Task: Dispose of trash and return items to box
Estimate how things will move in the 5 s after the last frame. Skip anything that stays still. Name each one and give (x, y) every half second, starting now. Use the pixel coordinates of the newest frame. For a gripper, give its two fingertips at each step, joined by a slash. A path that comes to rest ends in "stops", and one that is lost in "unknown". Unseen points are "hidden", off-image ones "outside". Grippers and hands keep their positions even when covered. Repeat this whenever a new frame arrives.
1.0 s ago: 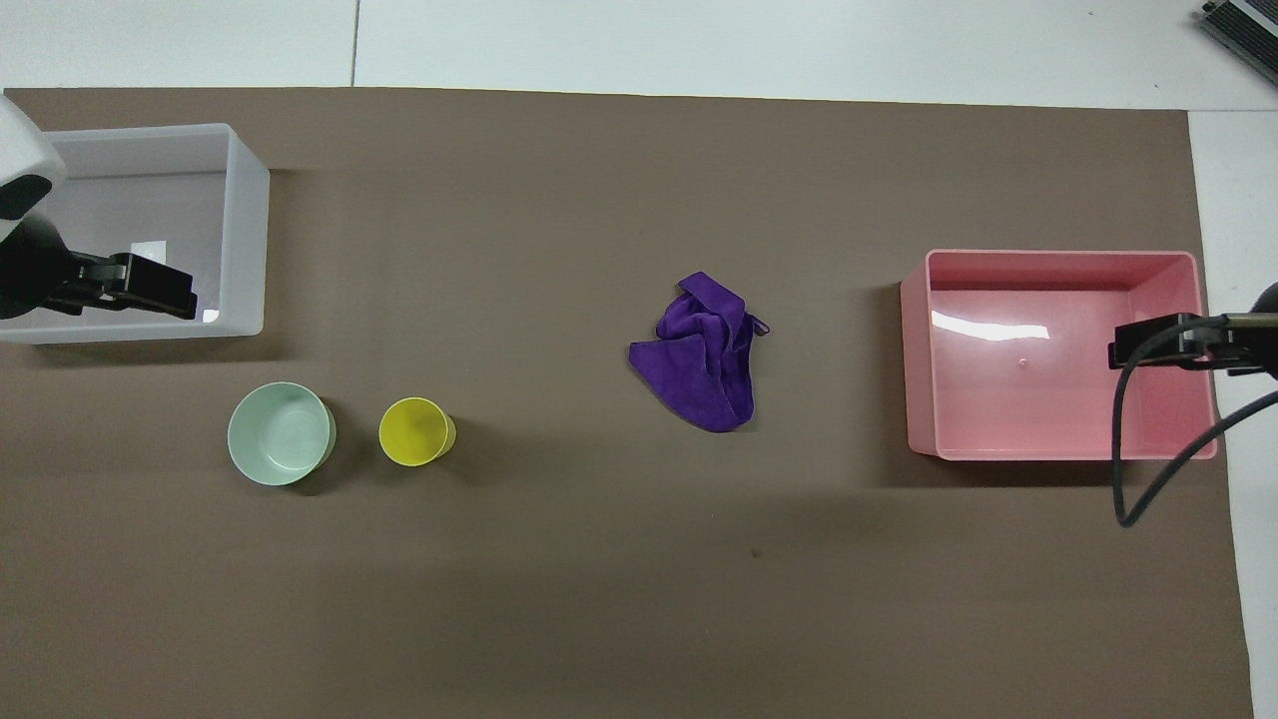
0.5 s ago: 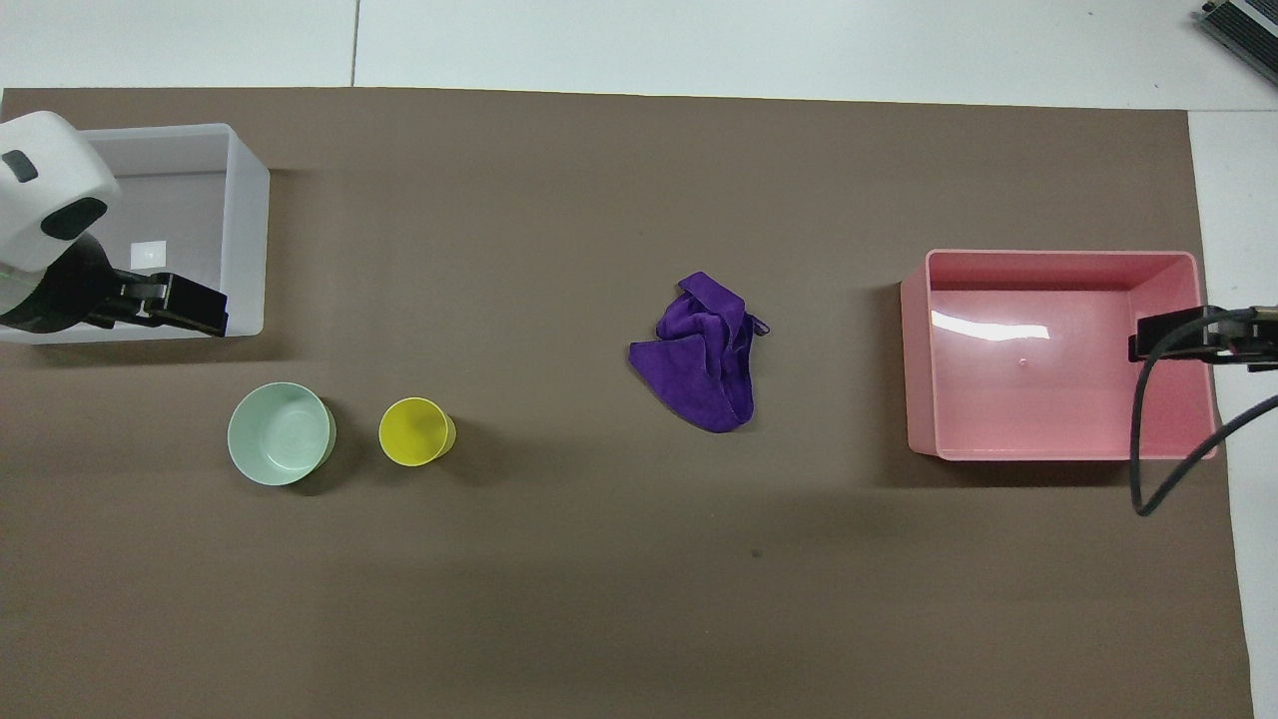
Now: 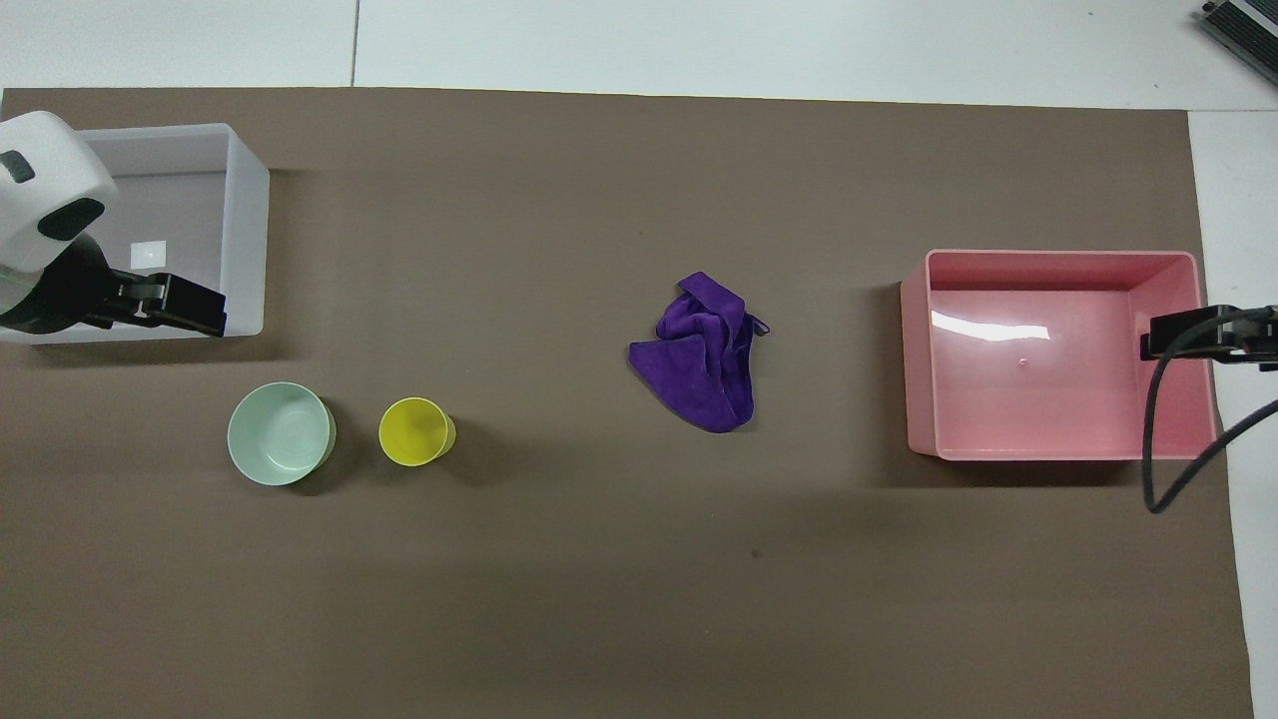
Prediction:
mint green bowl: (282, 433) (282, 433) (282, 433) (282, 433) (282, 433) (282, 433) (253, 414) (147, 347) (70, 267) (89, 206) (134, 210)
purple cloth: (699, 355) (699, 355) (699, 355) (699, 355) (699, 355) (699, 355) (706, 350) (726, 336) (818, 320) (984, 302) (1044, 348)
robot's left gripper: (212, 322)/(108, 315) (211, 322)/(107, 315) (205, 341)/(101, 335) (184, 390)/(94, 398) (260, 429)/(189, 439) (257, 439)/(223, 444) (220, 417)/(219, 417) (67, 346)/(65, 347) (22, 224)/(21, 225) (87, 231)/(83, 233) (98, 180)/(41, 205)
robot's right gripper: (1259, 353)/(1145, 344) (1242, 351)/(1129, 345) (1213, 343)/(1105, 338) (992, 319)/(903, 317) (815, 317)/(739, 316) (744, 335)/(704, 337) (724, 325)/(720, 324) (756, 298)/(751, 296) (989, 264)/(984, 262) (1147, 298)/(1141, 297) (1095, 336)/(1090, 335)

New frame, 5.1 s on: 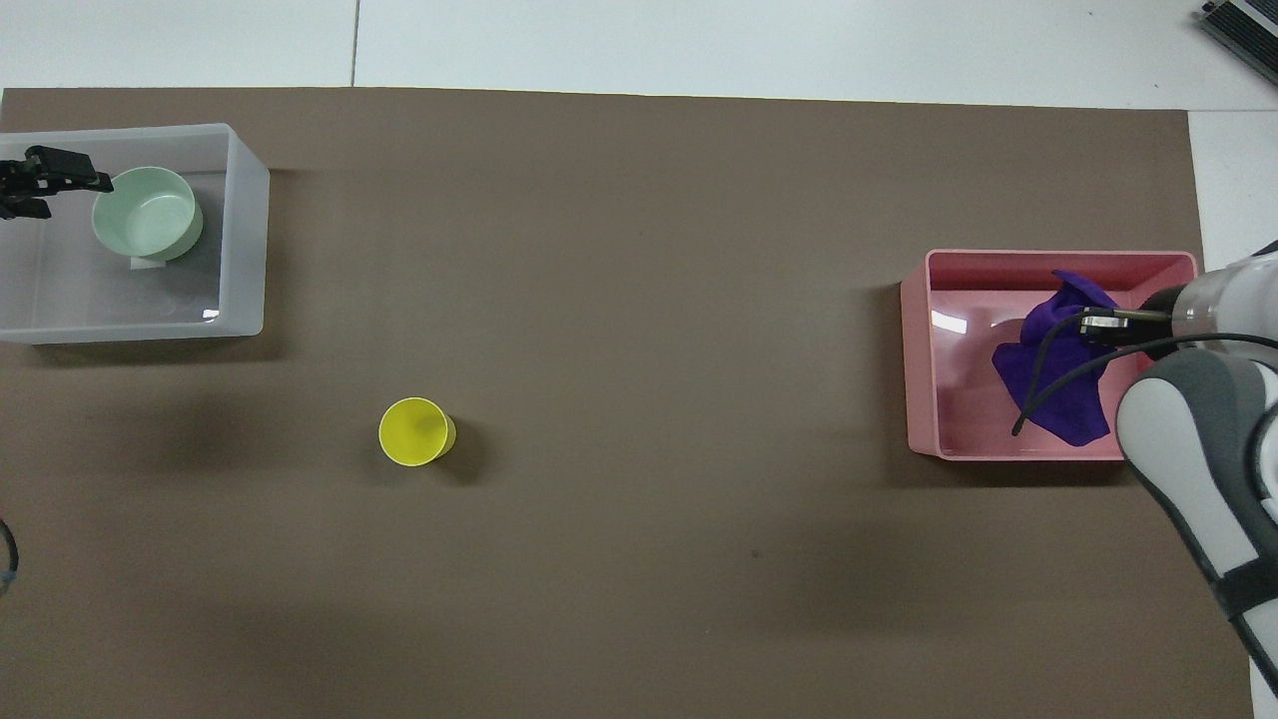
yellow cup: (417, 431) (417, 431) (417, 431) (414, 431) (373, 416) (213, 329) (62, 203) (118, 203) stops
purple cloth: (1056, 364) (1025, 357) stops
robot's left gripper: (107, 181)/(40, 207) (290, 300)/(208, 318) (409, 419)/(334, 424) (400, 440)/(376, 442) (329, 409)/(325, 410) (56, 291)/(52, 293) (40, 208)/(37, 210) (94, 218)/(91, 219) (117, 212)/(77, 234) (75, 195)/outside (205, 254)/(108, 269)
robot's right gripper: (1085, 335)/(1069, 332) (1113, 322)/(1033, 313) (1094, 319)/(1002, 303) (1202, 322)/(1092, 298) outside/(1176, 325) (1245, 346)/(1133, 329) (1226, 357)/(1114, 342) (1262, 369)/(1142, 358) (1241, 360)/(1123, 352) stops

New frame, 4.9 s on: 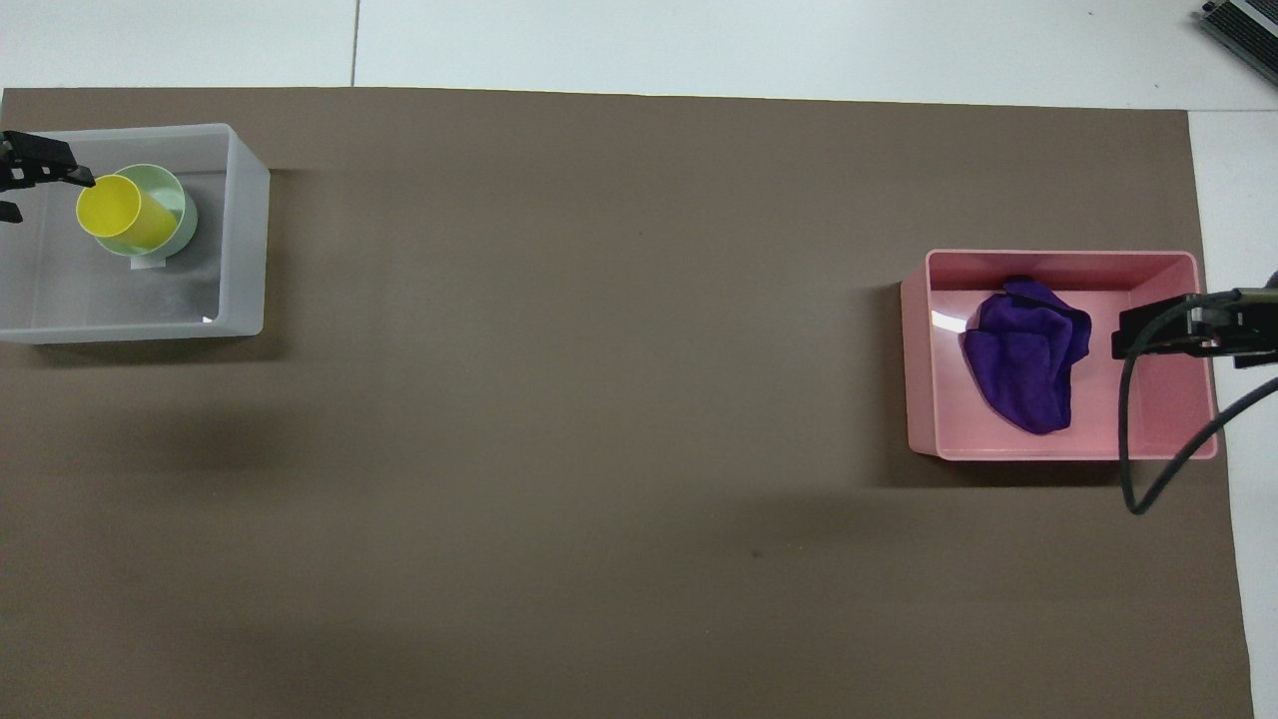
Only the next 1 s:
robot's left gripper: (168, 249)/(73, 263) (205, 330)/(104, 342) (226, 318)/(121, 330)

